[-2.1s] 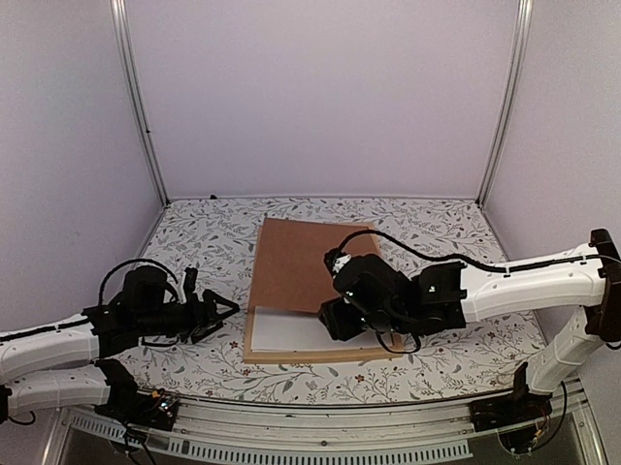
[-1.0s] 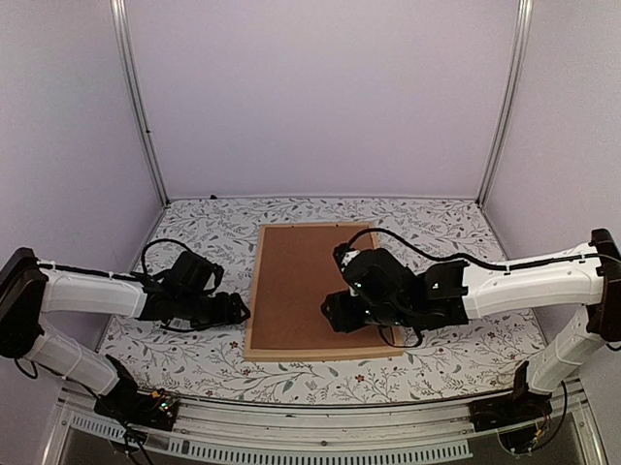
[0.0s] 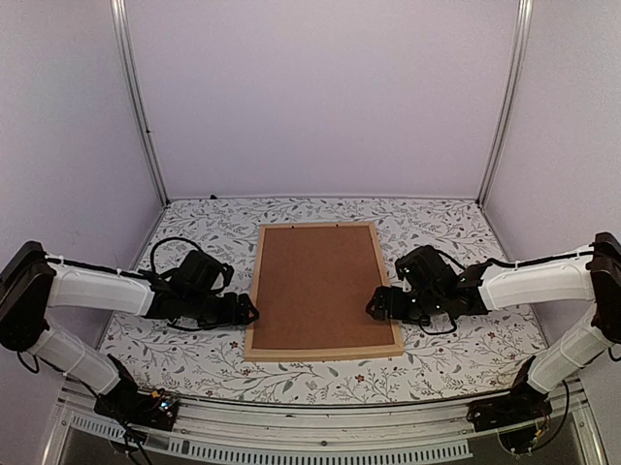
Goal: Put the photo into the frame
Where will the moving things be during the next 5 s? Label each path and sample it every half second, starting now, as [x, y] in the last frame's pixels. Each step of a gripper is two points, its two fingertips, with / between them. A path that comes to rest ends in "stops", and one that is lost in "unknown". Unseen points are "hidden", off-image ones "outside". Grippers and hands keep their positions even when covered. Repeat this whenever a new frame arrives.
robot's left gripper: [232, 320]/[258, 316] [224, 323]/[251, 321] [227, 321]/[254, 319] [229, 321]/[254, 318] [234, 325]/[257, 318] [242, 317]/[262, 309] [241, 315]/[261, 307] [247, 323]/[266, 313] [250, 323]/[269, 312] [252, 323]/[270, 310] [254, 321]/[269, 305]
robot's right gripper: [368, 308]/[400, 313] [369, 310]/[400, 316] [365, 315]/[395, 322] [364, 311]/[393, 318] [365, 311]/[396, 318] [357, 308]/[391, 309] [346, 308]/[381, 304] [340, 316]/[376, 310] [365, 312]/[402, 312] [362, 321]/[396, 323] [361, 321]/[395, 325]

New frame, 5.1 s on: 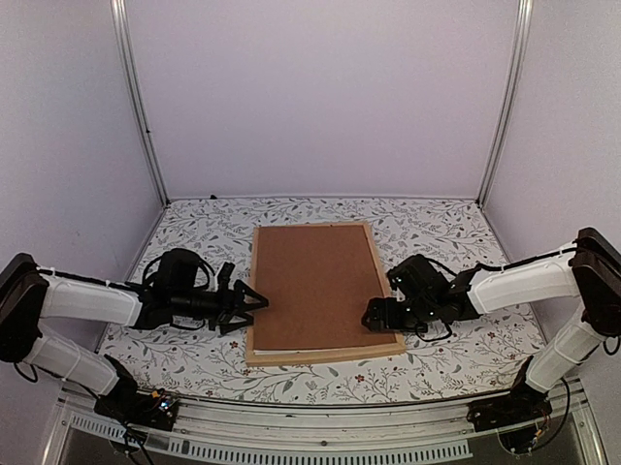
brown backing board: [319, 286] [320, 282] [323, 273] [323, 271] [323, 270] [323, 269] [323, 271] [323, 270] [323, 271] [325, 274] [328, 270]
robot's left gripper: [254, 319]/[268, 303] [257, 311]/[265, 293] [261, 295]/[263, 279] [262, 284]/[262, 269] [260, 283]/[260, 269] [259, 286]/[261, 273] [259, 290]/[262, 277] [259, 289]/[262, 275] [260, 289]/[263, 276] [260, 289]/[263, 276] [251, 283]/[255, 271]
robot's right gripper: [361, 321]/[395, 325] [364, 321]/[397, 324] [365, 319]/[398, 323] [363, 316]/[397, 321] [363, 316]/[397, 321] [357, 306]/[391, 311] [333, 303]/[369, 295] [282, 330]/[317, 302] [285, 336]/[312, 306] [291, 326]/[314, 302] [295, 322]/[318, 302]

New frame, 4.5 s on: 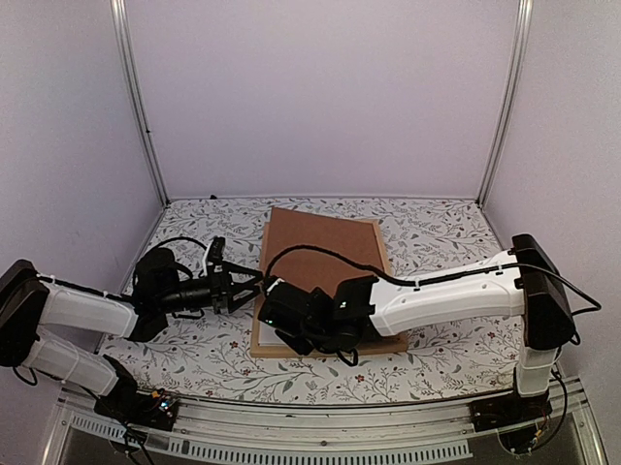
brown backing board: [325, 274] [328, 270] [330, 265] [332, 257] [335, 250] [336, 249] stops
robot's left gripper: [260, 289]/[263, 276] [250, 283]/[254, 271] [232, 297]/[247, 286] [229, 300]/[248, 291] [241, 302]/[265, 299] [251, 315]/[277, 317] [251, 312]/[278, 315] [252, 301]/[281, 304] [255, 304]/[284, 309] [256, 305]/[286, 309] [252, 304]/[278, 307]
robot's right gripper: [291, 326]/[314, 303] [296, 321]/[319, 301] [299, 312]/[321, 296] [304, 298]/[320, 288] [311, 283]/[324, 275] [313, 285]/[326, 278] stops

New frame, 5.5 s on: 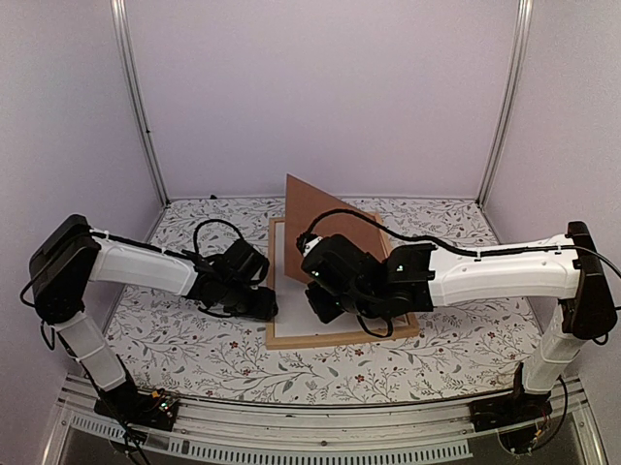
robot's left gripper: [256, 308]/[275, 310] [256, 307]/[278, 309] [257, 307]/[279, 308] [262, 305]/[276, 305] [259, 308]/[267, 307] [256, 299]/[276, 294] [255, 306]/[283, 300] [261, 310]/[278, 306] stops

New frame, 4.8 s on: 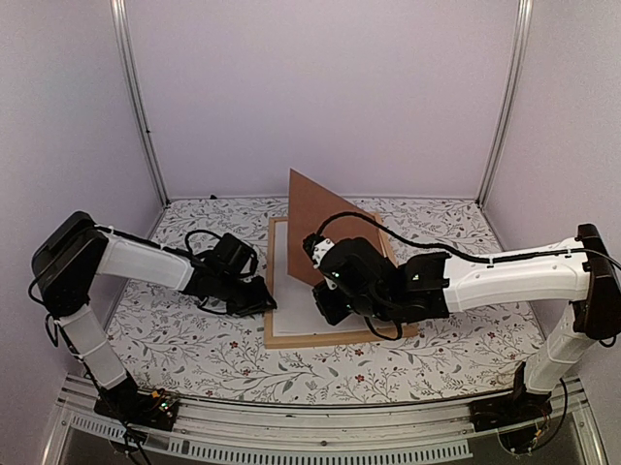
brown backing board: [340, 244] [338, 244] [337, 244] [337, 244] [335, 250] [334, 255] [333, 260] [332, 267] [332, 273] stops
robot's left gripper: [266, 309]/[274, 306] [263, 309]/[271, 306] [261, 313]/[277, 304] [256, 314]/[273, 306] [246, 293]/[264, 285] [243, 292]/[262, 285] [243, 292]/[262, 285] [252, 280]/[269, 272] [256, 275]/[273, 266] [254, 277]/[272, 269] [254, 281]/[274, 275]
robot's right gripper: [316, 290]/[326, 284] [314, 291]/[323, 285] [313, 291]/[322, 285] [313, 291]/[322, 285] [311, 296]/[319, 290] [310, 300]/[318, 293] [311, 311]/[319, 304] [308, 319]/[315, 312] [307, 318]/[316, 312] [349, 300]/[375, 290] [386, 287]/[413, 286]

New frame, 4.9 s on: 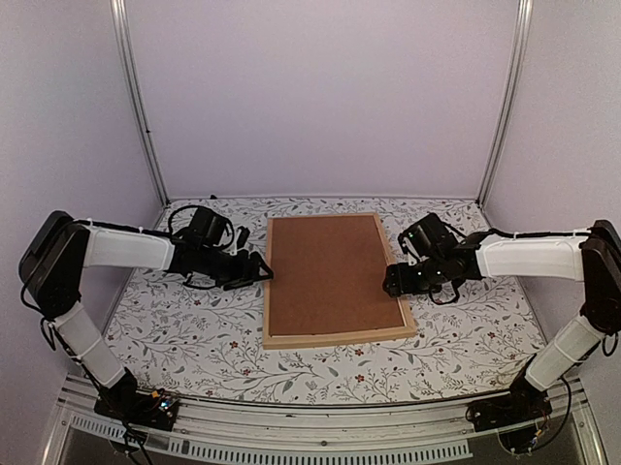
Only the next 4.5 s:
brown backing board: [332, 273] [332, 273] [332, 273] [331, 274] [327, 277] [319, 284] [311, 289] [310, 290] [310, 290] [313, 294]
wooden picture frame: [332, 277] [332, 277] [332, 277] [331, 277] [327, 280] [319, 287] [311, 292] [310, 293] [310, 293] [313, 297]
robot's left gripper: [253, 282]/[272, 276] [261, 281]/[280, 274] [264, 283]/[284, 278] [270, 282]/[290, 276] [271, 284]/[292, 279] [252, 280]/[276, 277] [225, 264]/[257, 263] [208, 308]/[239, 304] [205, 335]/[235, 326] [217, 332]/[244, 320]
robot's right gripper: [385, 286]/[412, 285] [387, 285]/[411, 289] [383, 293]/[406, 299] [383, 296]/[404, 302] [381, 301]/[402, 308] [351, 332]/[376, 336] [355, 293]/[388, 298] [372, 226]/[400, 229] [367, 232]/[390, 234] [370, 239]/[388, 240]

